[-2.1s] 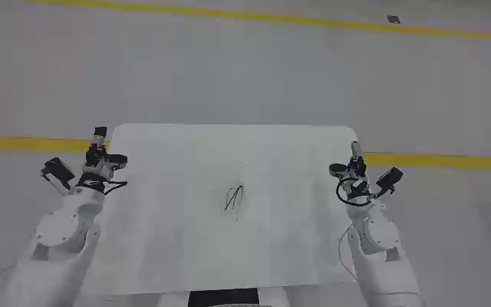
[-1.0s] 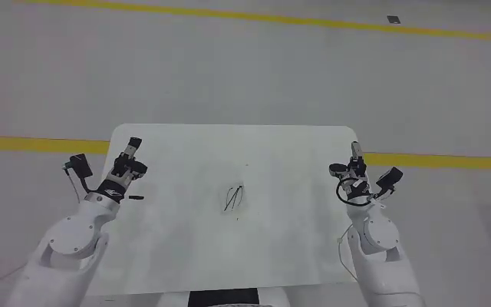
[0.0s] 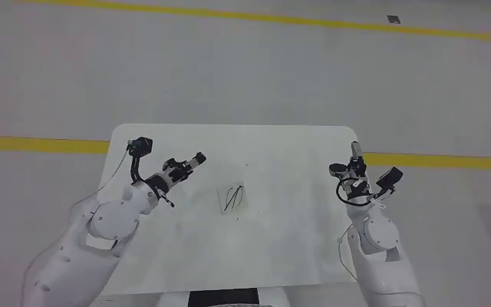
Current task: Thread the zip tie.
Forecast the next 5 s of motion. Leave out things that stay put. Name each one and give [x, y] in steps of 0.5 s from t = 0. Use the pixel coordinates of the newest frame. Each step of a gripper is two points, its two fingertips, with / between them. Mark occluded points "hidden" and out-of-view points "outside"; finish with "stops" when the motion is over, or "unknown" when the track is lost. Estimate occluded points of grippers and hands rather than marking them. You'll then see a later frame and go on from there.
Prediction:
left gripper: [203, 156]/[172, 163] [217, 163]/[183, 162] [223, 168]/[187, 161] [228, 172]/[191, 161] [231, 177]/[194, 163] [233, 181]/[198, 165] [245, 186]/[212, 173] [250, 188]/[217, 176] [250, 192]/[221, 181] [248, 196]/[222, 185] [245, 201]/[222, 187]

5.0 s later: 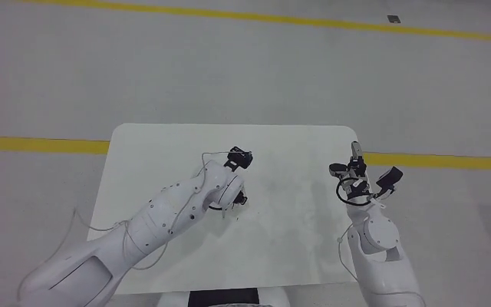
left gripper: [245, 201]/[222, 187] [246, 201]/[223, 189] [248, 202]/[225, 190] [249, 201]/[226, 190] [250, 201]/[226, 190] [250, 200]/[228, 191] [243, 197]/[230, 192] [241, 198]/[232, 194] stops

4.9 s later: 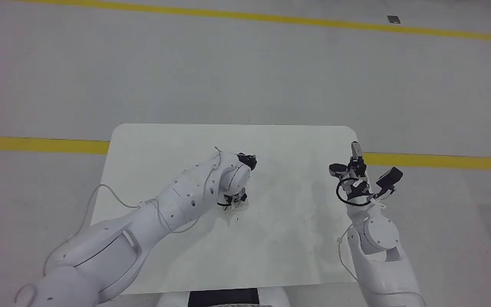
black zip tie: [235, 198] [234, 199] [234, 199] [234, 198] [236, 196] [233, 188] [223, 185] [220, 188] [220, 192] stops
left gripper: [242, 199]/[232, 197] [238, 199]/[233, 198] [237, 200]/[233, 198] [237, 199]/[233, 198] [238, 196]/[235, 195] [235, 189]/[232, 189] [224, 184]/[222, 185] [220, 186]/[218, 188] [219, 191]/[218, 192] [217, 193]/[216, 195] [215, 194]/[215, 196]

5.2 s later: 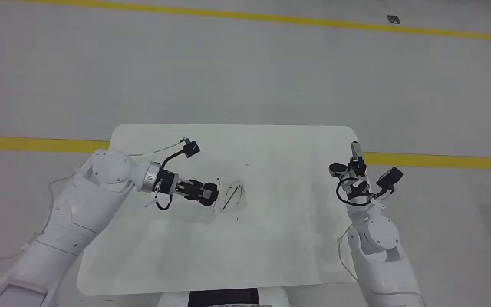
black zip tie: [217, 195] [216, 193] [214, 191] [212, 190] [210, 190] [208, 189] [207, 188] [206, 185] [205, 184] [207, 185] [211, 188]
left gripper: [215, 195]/[215, 196] [213, 192]/[213, 194] [211, 190]/[212, 192] [209, 188]/[210, 191] [207, 188]/[208, 190] [205, 187]/[207, 190] [204, 186]/[205, 189] [202, 183]/[204, 186] [200, 182]/[203, 185] [201, 183]/[205, 186] [206, 187]/[209, 190]
right gripper: [354, 143]/[333, 169] [354, 143]/[333, 169] [354, 143]/[333, 169] [350, 141]/[330, 167] [338, 136]/[321, 162] [327, 131]/[312, 158] [305, 129]/[298, 154] [286, 132]/[281, 157] [261, 133]/[257, 161] [248, 134]/[243, 162] [245, 135]/[234, 162]

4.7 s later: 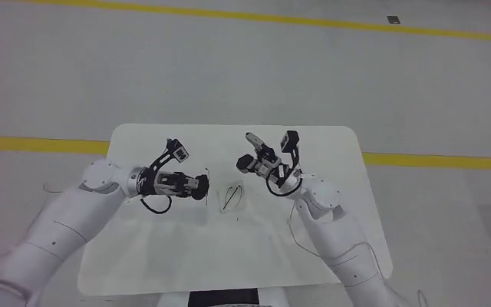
black zip tie: [208, 186] [214, 190] [216, 192] [215, 197] stops
left gripper: [203, 184]/[206, 187] [208, 188]/[211, 191] [211, 189]/[214, 192] [210, 195]/[213, 198] stops
right gripper: [247, 134]/[240, 162] [244, 136]/[231, 163] [243, 138]/[228, 164] [242, 138]/[228, 164] [236, 149]/[223, 171] [220, 161]/[216, 175] [219, 166]/[218, 175] [217, 170]/[220, 174] [217, 173]/[220, 175] [215, 176]/[218, 176] [213, 177]/[217, 177]

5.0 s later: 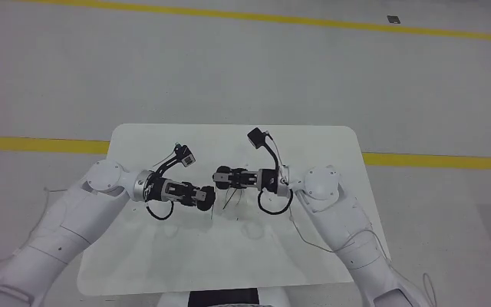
black zip tie: [214, 199] [214, 199] [214, 199] [214, 199] [214, 199] [213, 198] [211, 193] [214, 186] [216, 181] [219, 178] [221, 174]
left gripper: [210, 196]/[213, 199] [210, 196]/[213, 199] [210, 196]/[213, 199] [210, 196]/[213, 199] [210, 196]/[213, 199] [210, 196]/[212, 199] [208, 194]/[211, 201] [209, 193]/[209, 198] [218, 194]/[208, 183] [221, 193]/[207, 179] [228, 192]/[210, 174]
right gripper: [213, 177]/[217, 177] [213, 178]/[216, 179] [213, 178]/[216, 179] [213, 178]/[216, 179] [213, 178]/[216, 179] [213, 177]/[216, 178] [216, 173]/[219, 174] [223, 166]/[226, 168] [227, 161]/[229, 164] [230, 160]/[232, 164] [233, 160]/[234, 164]

